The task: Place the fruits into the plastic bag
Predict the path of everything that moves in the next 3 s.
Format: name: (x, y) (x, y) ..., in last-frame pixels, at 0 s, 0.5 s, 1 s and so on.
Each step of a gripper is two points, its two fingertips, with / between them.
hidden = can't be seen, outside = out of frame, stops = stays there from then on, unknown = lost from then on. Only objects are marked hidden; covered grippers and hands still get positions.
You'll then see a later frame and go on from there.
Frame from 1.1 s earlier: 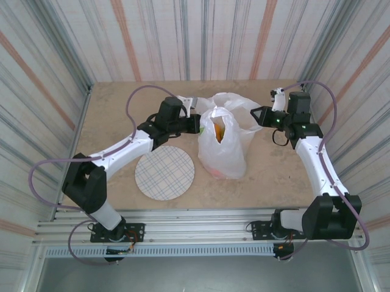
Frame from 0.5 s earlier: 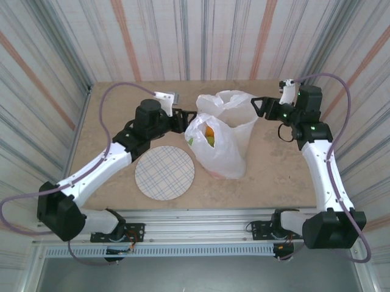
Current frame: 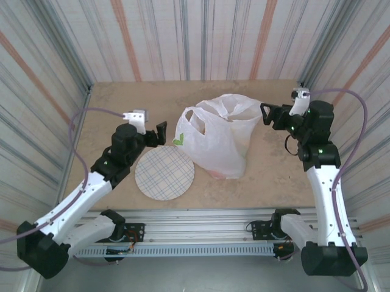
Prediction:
robot's left gripper: (143, 121)/(165, 123) (117, 140)/(139, 135) (108, 142)/(131, 139) (115, 141)/(136, 139) (119, 137)/(139, 137) stops
robot's right gripper: (262, 105)/(281, 106) (267, 126)/(288, 130) (269, 138)/(289, 144) (266, 136)/(286, 141) (263, 135)/(283, 139) stops

